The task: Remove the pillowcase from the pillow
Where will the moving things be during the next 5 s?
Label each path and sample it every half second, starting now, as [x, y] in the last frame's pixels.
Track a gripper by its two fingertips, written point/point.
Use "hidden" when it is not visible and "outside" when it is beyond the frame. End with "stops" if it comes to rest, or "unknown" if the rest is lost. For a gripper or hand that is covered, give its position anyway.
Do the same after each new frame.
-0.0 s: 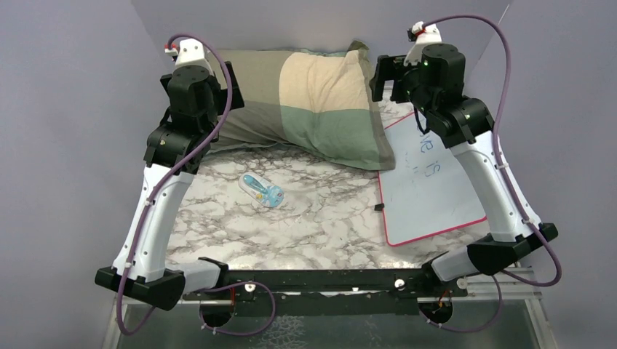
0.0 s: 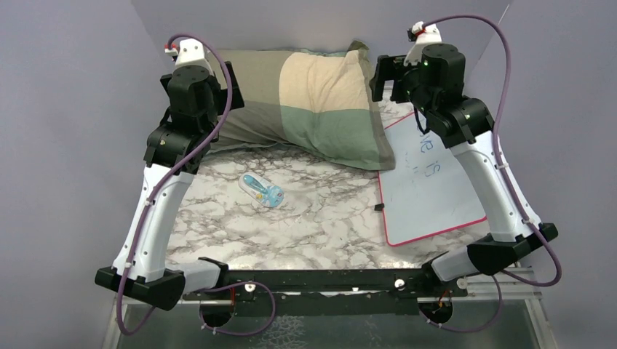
pink-framed whiteboard: [429, 175] [438, 175] [447, 175] [456, 174] [464, 174] [473, 173] [482, 173] [491, 172] [500, 172] stops
small blue packaged item: [262, 190] [262, 190] [262, 190] [262, 190] [262, 190] [262, 190] [262, 190] [262, 190] [262, 190] [253, 193] [242, 196]
robot's left gripper: [195, 93]/[231, 85] [207, 141]/[239, 134] [225, 166]/[253, 161] [228, 167]/[256, 162] [229, 167]/[257, 162] [230, 167]/[258, 161] [230, 164]/[258, 159] stops
robot's right gripper: [372, 82]/[404, 78] [344, 141]/[368, 132] [333, 210]/[359, 204] [340, 196]/[365, 196] [359, 174]/[383, 179] [365, 178]/[388, 183] [372, 182]/[395, 189] [399, 179]/[421, 190] [405, 190]/[427, 204] [420, 190]/[441, 205] [419, 172]/[438, 189]

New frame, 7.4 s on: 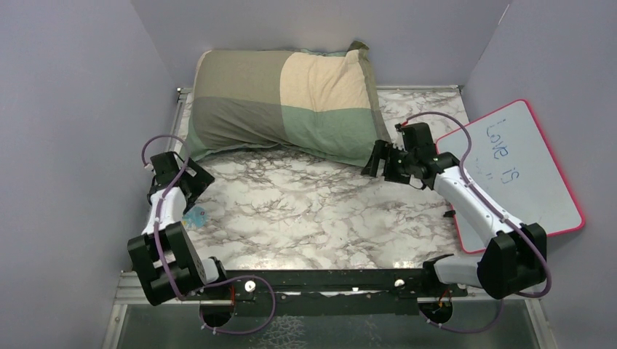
patchwork and blue pillowcase: [292, 104] [292, 104] [288, 102] [309, 128] [318, 139] [332, 141] [337, 158] [337, 162] [337, 162] stops
robot's left gripper: [194, 200]/[211, 180] [201, 175]/[220, 159] [216, 177]/[234, 163] [203, 166]/[224, 153] [213, 156]/[231, 144] [273, 171]/[273, 171] [246, 183]/[268, 177] [247, 147]/[273, 145] [254, 124]/[278, 125] [292, 147]/[296, 148] [289, 129]/[289, 129]
robot's right gripper: [362, 173]/[383, 178] [306, 156]/[328, 161] [299, 126]/[299, 126] [348, 145]/[348, 145] [353, 148]/[371, 151] [329, 123]/[349, 122] [310, 169]/[323, 166] [322, 191]/[336, 189] [320, 191]/[335, 188] [327, 189]/[348, 186] [366, 180]/[394, 184]

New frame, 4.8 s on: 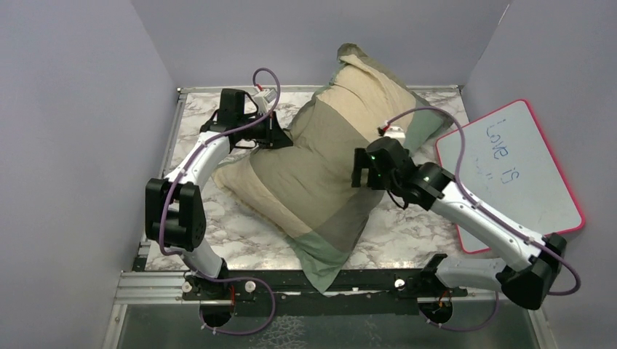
patchwork and blue pillowcase: [333, 164] [333, 153] [335, 145] [342, 148] [349, 169] [355, 189] [350, 190] [341, 189] [337, 189] [337, 189] [331, 178]
robot's left gripper: [292, 142]/[292, 142] [297, 101]/[297, 101] [328, 168]/[328, 168] [347, 197]/[347, 197] [358, 215]/[375, 235] [324, 182]/[348, 205] [301, 197]/[323, 204] [292, 185]/[292, 185] stops
robot's right gripper: [353, 175]/[383, 176] [334, 198]/[355, 202] [330, 200]/[352, 205] [345, 211]/[369, 219] [390, 181]/[412, 193] [381, 199]/[405, 211] [357, 217]/[376, 222] [381, 169]/[407, 175] [401, 122]/[434, 130] [390, 140]/[390, 140] [391, 141]/[391, 141]

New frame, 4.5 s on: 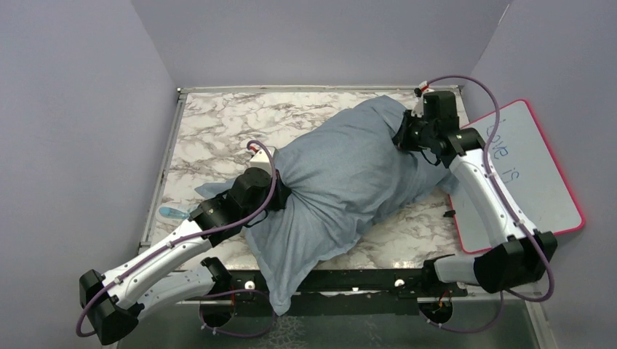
patchwork and blue pillowcase: [337, 189] [331, 178] [325, 168] [322, 165] [322, 164] [328, 173] [337, 183] [343, 182] [344, 182] [343, 175] [340, 169]
robot's left gripper: [288, 190]/[288, 190] [290, 187]/[290, 187] [274, 124]/[274, 124] [233, 120]/[263, 121] [267, 193]/[289, 192] [284, 196]/[297, 192] [295, 141]/[310, 139] [278, 138]/[300, 139] [263, 200]/[284, 201] [282, 184]/[282, 184] [253, 154]/[278, 155]
robot's right gripper: [392, 141]/[392, 141] [389, 141]/[389, 141] [375, 176]/[375, 176] [395, 162]/[415, 165] [377, 132]/[403, 134] [369, 162]/[369, 162] [360, 199]/[360, 199] [361, 189]/[376, 188] [370, 211]/[388, 212] [352, 217]/[363, 220] [353, 184]/[369, 183]

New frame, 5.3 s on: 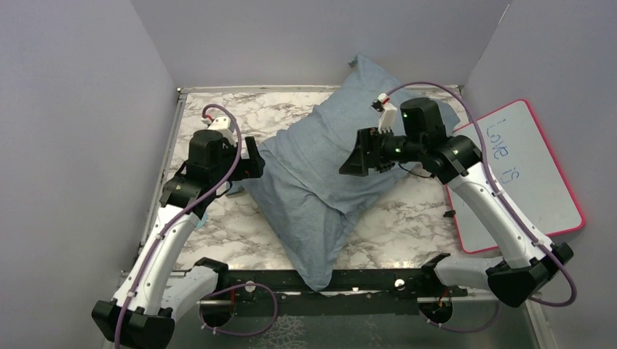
robot's left gripper: [235, 163]/[263, 161] [222, 192]/[250, 181] [233, 195]/[257, 185] [261, 187]/[281, 180] [281, 175]/[299, 171] [289, 183]/[293, 183] [290, 188]/[290, 188] [290, 189]/[290, 189] [282, 189]/[282, 189] [279, 190]/[279, 190] [280, 164]/[302, 160]
robot's right gripper: [340, 171]/[357, 166] [325, 176]/[348, 167] [303, 192]/[318, 178] [321, 174]/[321, 174] [320, 174]/[321, 173] [313, 182]/[316, 179] [308, 185]/[316, 180] [310, 181]/[312, 179] [315, 169]/[315, 169] [341, 157]/[341, 157] [332, 167]/[332, 167]

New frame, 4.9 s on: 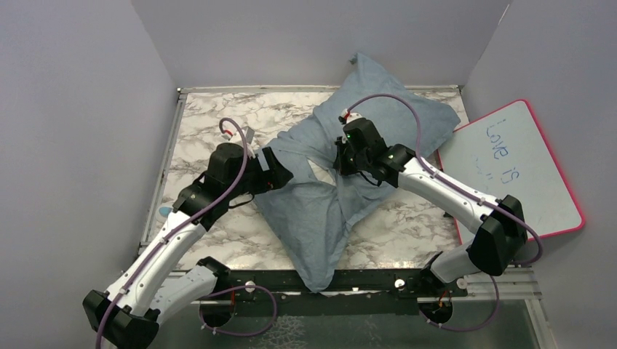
patchwork and blue pillowcase: [343, 165] [345, 166] [345, 166] [344, 168] [344, 168] [344, 168] [350, 170] [351, 171] [351, 171] [342, 174] [336, 178]
robot's left gripper: [271, 180]/[292, 175] [306, 176]/[317, 176] [277, 187]/[277, 187] [279, 202]/[279, 202] [282, 201]/[282, 201] [282, 202]/[282, 202] [275, 200]/[279, 198] [274, 151]/[299, 150] [270, 150]/[295, 153] [263, 156]/[263, 156] [242, 173]/[242, 173]
robot's right gripper: [334, 167]/[334, 167] [334, 169]/[334, 169] [352, 151]/[352, 151] [337, 157]/[343, 155] [288, 150]/[307, 139] [323, 137]/[323, 137] [348, 139]/[348, 139] [341, 149]/[341, 149] [341, 150]/[341, 150] [342, 151]/[342, 151] [333, 153]/[335, 152]

